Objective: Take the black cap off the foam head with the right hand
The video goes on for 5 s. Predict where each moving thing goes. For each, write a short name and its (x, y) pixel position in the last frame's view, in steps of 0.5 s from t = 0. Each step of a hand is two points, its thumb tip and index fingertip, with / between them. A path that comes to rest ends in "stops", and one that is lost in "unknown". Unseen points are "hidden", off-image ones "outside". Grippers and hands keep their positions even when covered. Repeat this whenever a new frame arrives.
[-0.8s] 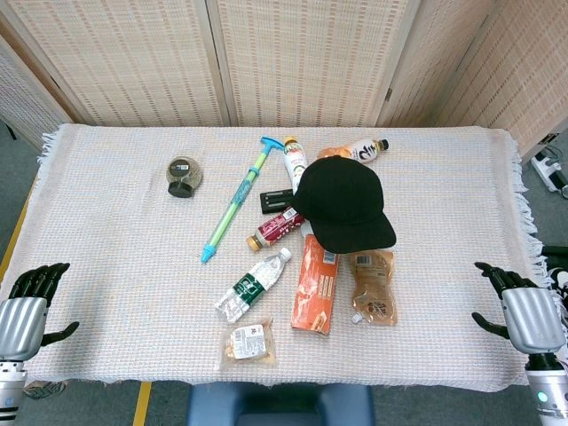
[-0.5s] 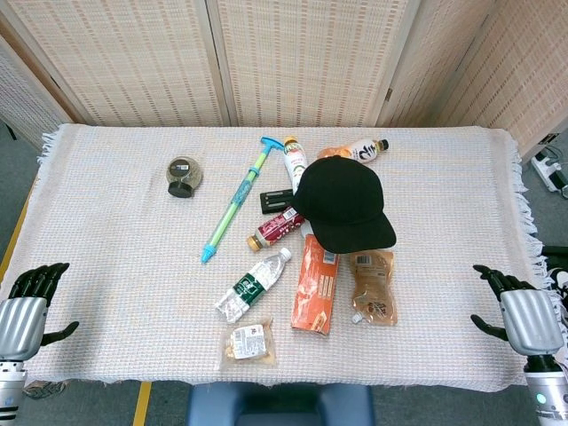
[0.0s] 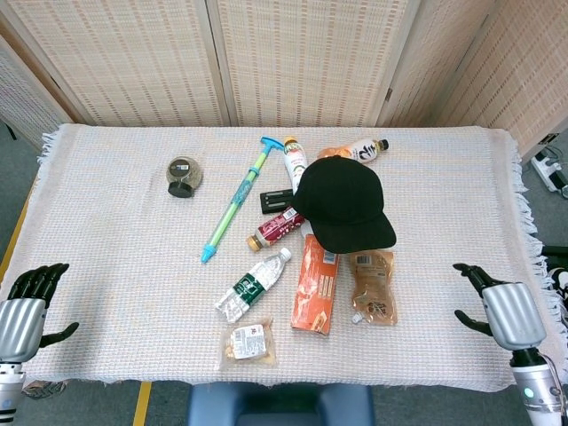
black baseball cap: (343, 203) (343, 203) (341, 205) (341, 192) (345, 171) (374, 164) (406, 183) (418, 219) (409, 230) (409, 235) (411, 241)
left robot hand: (78, 324)/(68, 264) (81, 325)/(72, 265) (79, 326)/(71, 266) (82, 326)/(75, 266) (87, 326)/(81, 267) (91, 328)/(87, 268) (95, 329)/(91, 269) (95, 330)/(92, 271) (92, 333)/(88, 272) (90, 331)/(85, 272) (83, 330)/(75, 271)
right robot hand: (455, 311)/(453, 265) (422, 274)/(414, 229) (381, 255)/(374, 223) (373, 221)/(367, 202) (381, 196)/(373, 167) (410, 181)/(401, 148) (441, 192)/(431, 158) (449, 229)/(439, 199) (429, 251)/(422, 225) (417, 279)/(423, 219) (471, 318)/(477, 259)

